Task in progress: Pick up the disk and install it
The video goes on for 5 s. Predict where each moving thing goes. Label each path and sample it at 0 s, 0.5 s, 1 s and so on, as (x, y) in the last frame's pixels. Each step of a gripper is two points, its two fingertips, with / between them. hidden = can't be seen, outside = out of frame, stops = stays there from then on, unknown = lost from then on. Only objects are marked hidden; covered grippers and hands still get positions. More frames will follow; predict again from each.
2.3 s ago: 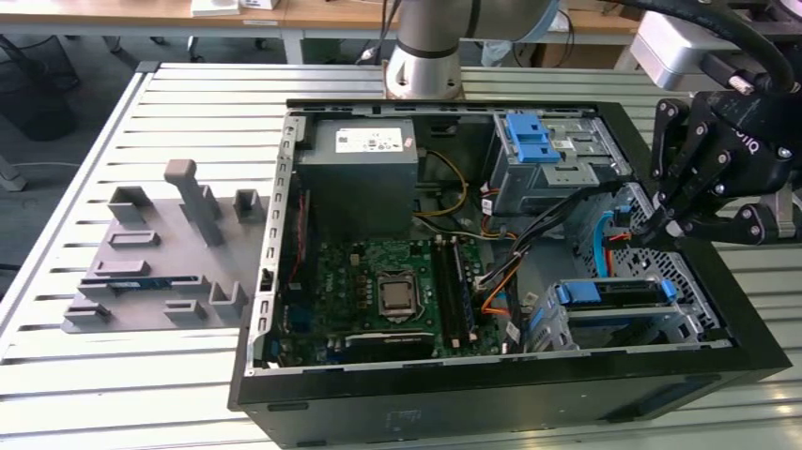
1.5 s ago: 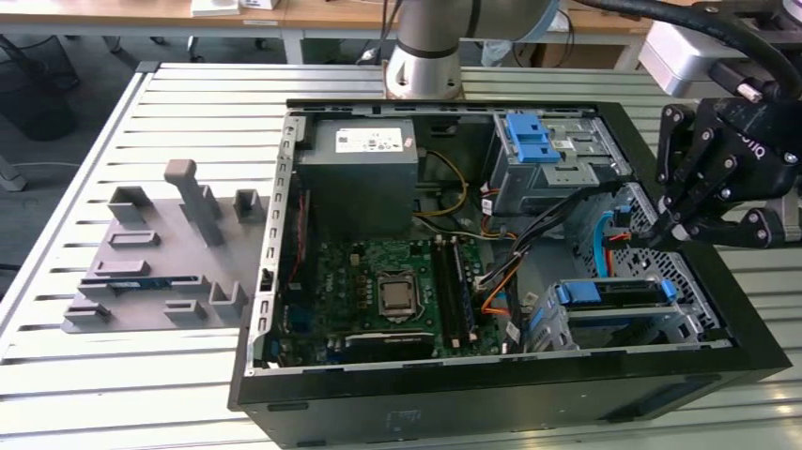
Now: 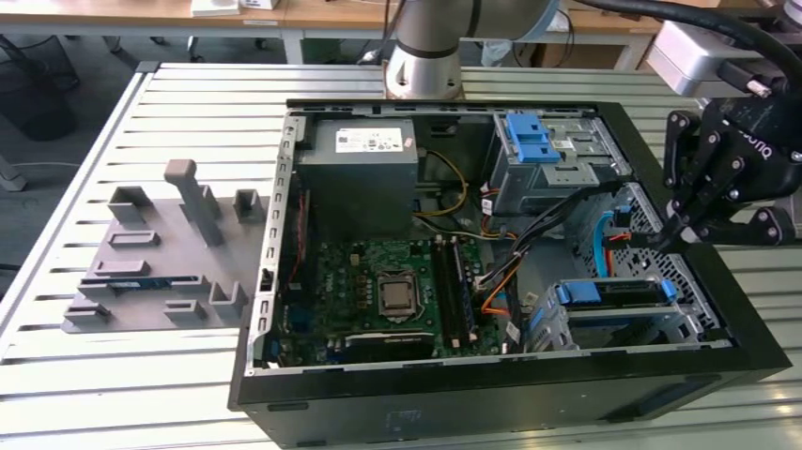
gripper: (666, 245)/(666, 246) (666, 243)/(666, 243) (661, 239)/(662, 239) (657, 238)/(657, 238) (653, 235)/(657, 242) (651, 232)/(658, 245) (648, 229)/(655, 242) (642, 225)/(649, 237) (638, 225)/(645, 237) (633, 224)/(644, 242) (631, 224)/(642, 242)

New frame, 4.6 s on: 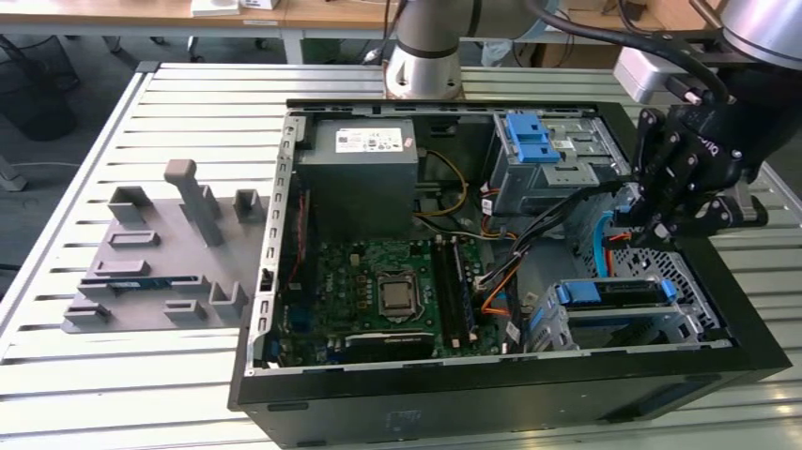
gripper: (633, 224)/(643, 242) (631, 224)/(642, 243) (630, 226)/(640, 244) (630, 229)/(638, 244) (631, 231)/(634, 236) (630, 233)/(633, 239) (635, 249)/(638, 255) (637, 258)/(640, 264) (634, 259)/(637, 265) stops

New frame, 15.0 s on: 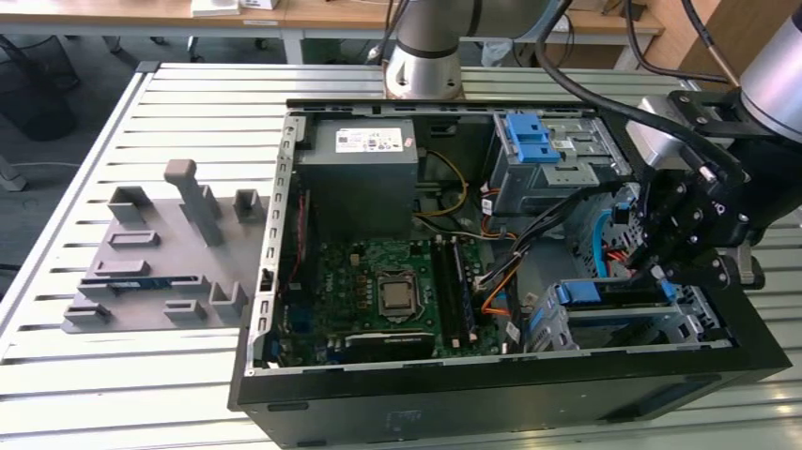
gripper: (633, 266)/(639, 279) (636, 271)/(636, 272) (636, 271)/(636, 272) (636, 271)/(637, 272) (636, 271)/(636, 272) (635, 271)/(636, 272) (635, 271)/(635, 272) (638, 266)/(638, 267) (628, 264)/(628, 265) (619, 263)/(619, 264) (625, 252)/(625, 252)

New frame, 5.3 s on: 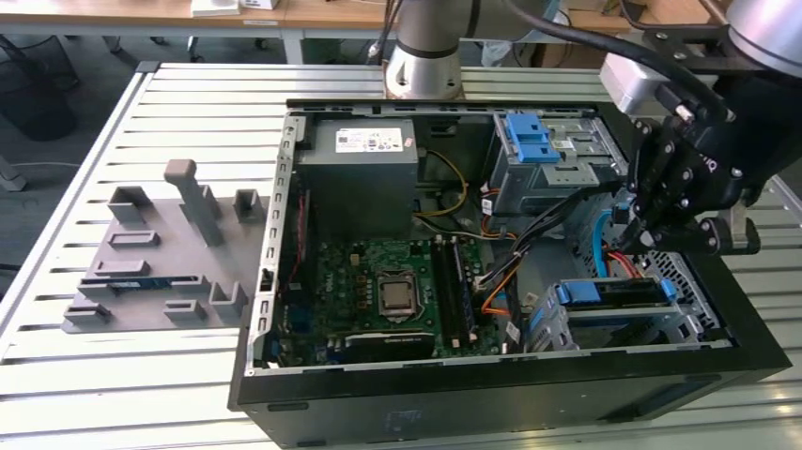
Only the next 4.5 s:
gripper: (628, 245)/(628, 246) (629, 235)/(629, 235) (625, 227)/(625, 227) (621, 218)/(621, 219) (615, 206)/(615, 207) (613, 203)/(613, 204) (610, 206)/(610, 207) (608, 209)/(608, 209) (607, 212)/(607, 213) (606, 216)/(606, 217)

